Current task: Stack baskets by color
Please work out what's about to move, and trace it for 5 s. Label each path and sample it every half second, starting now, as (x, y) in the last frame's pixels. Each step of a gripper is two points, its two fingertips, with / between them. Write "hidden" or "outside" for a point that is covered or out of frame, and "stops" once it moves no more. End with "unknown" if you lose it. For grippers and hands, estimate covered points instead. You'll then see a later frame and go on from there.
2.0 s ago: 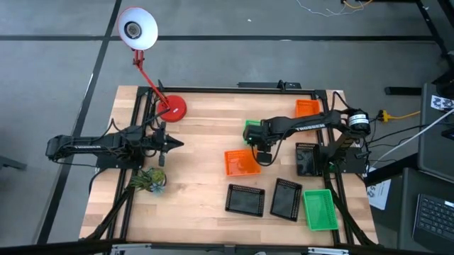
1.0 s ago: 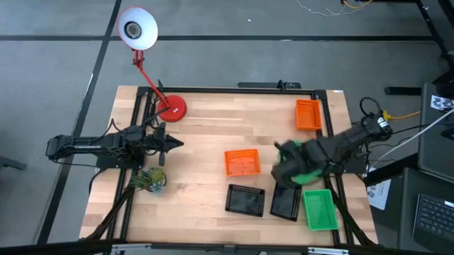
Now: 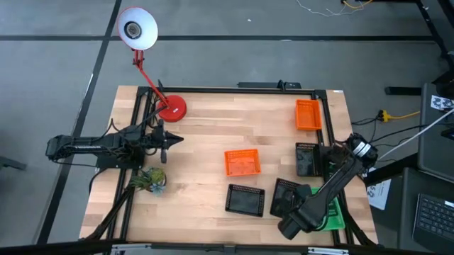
black plastic basket: (286, 200) (286, 200) (286, 200) (286, 200) (286, 200) (285, 189) (283, 166) (296, 159) (308, 160) stops
robot's right gripper: (312, 211)/(312, 211) (311, 213)/(316, 212) (275, 203)/(279, 202) (271, 199)/(274, 199) (272, 198)/(276, 198) (271, 198)/(271, 198) (267, 170)/(267, 170) (283, 162)/(283, 162) (306, 164)/(307, 164) (300, 158)/(301, 158) (300, 158)/(302, 158)

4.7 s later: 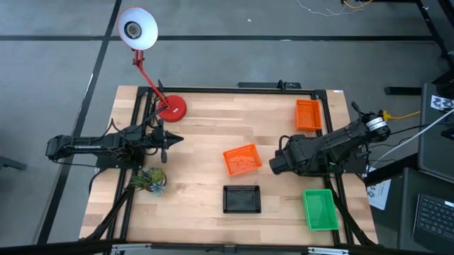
black plastic basket: (242, 199) (242, 199) (242, 199) (242, 199) (242, 199) (242, 199) (242, 199) (242, 199) (241, 198) (253, 187) (283, 164)
robot's right gripper: (301, 158)/(301, 158) (300, 158)/(303, 158) (303, 159)/(306, 159) (242, 178)/(244, 176) (227, 207)/(227, 205) (240, 214)/(241, 211) (242, 215)/(243, 209) (244, 217)/(244, 211) (243, 214)/(243, 214) (255, 201)/(255, 201) (273, 174)/(273, 174)

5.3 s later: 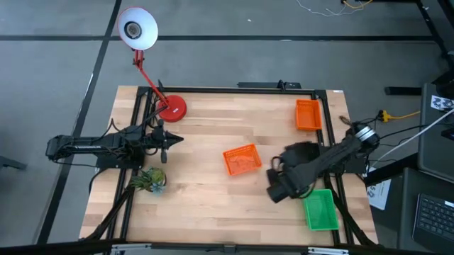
orange plastic basket: (242, 160) (242, 160) (242, 160) (242, 160) (242, 160) (242, 160) (242, 160) (242, 160) (245, 151) (282, 111) (302, 105)
robot's right gripper: (288, 168)/(288, 168) (302, 162)/(302, 162) (299, 165)/(299, 165) (298, 165)/(302, 165) (268, 164)/(273, 162) (240, 164)/(242, 158) (242, 175)/(242, 170) (245, 175)/(245, 169) (245, 164)/(245, 164) (274, 117)/(274, 117) (298, 117)/(298, 117)

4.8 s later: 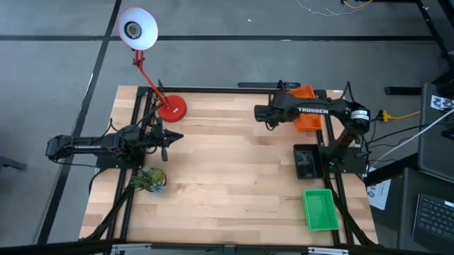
orange plastic basket: (302, 103) (304, 107) (306, 110) (309, 114) stops
robot's right gripper: (293, 113)/(293, 113) (300, 118)/(300, 118) (299, 114)/(301, 113) (298, 114)/(302, 113) (291, 113)/(297, 112) (271, 142)/(275, 138) (275, 155)/(279, 150) (284, 165)/(287, 160) (292, 167)/(295, 163) (272, 162)/(274, 157) (266, 165)/(265, 159)

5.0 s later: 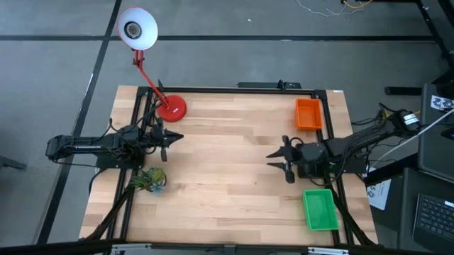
robot's right gripper: (266, 165)/(265, 159) (273, 156)/(273, 150) (275, 152)/(275, 147) (282, 146)/(282, 140) (294, 138)/(293, 133) stops

